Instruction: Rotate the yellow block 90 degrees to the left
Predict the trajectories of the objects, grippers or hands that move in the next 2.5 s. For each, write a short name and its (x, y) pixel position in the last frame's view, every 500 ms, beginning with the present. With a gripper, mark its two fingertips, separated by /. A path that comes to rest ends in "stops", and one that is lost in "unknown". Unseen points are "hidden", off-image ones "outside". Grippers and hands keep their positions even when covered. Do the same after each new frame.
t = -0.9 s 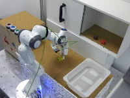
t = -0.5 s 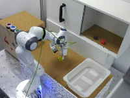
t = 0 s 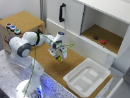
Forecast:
yellow block: (60, 59) (60, 59) (60, 59) (60, 59) (58, 57) (56, 56)
gripper: (60, 58)/(61, 53) (60, 58)/(61, 53) (60, 59)/(62, 54) (62, 58)/(63, 55) (60, 55)/(60, 53) (57, 53)/(55, 52)

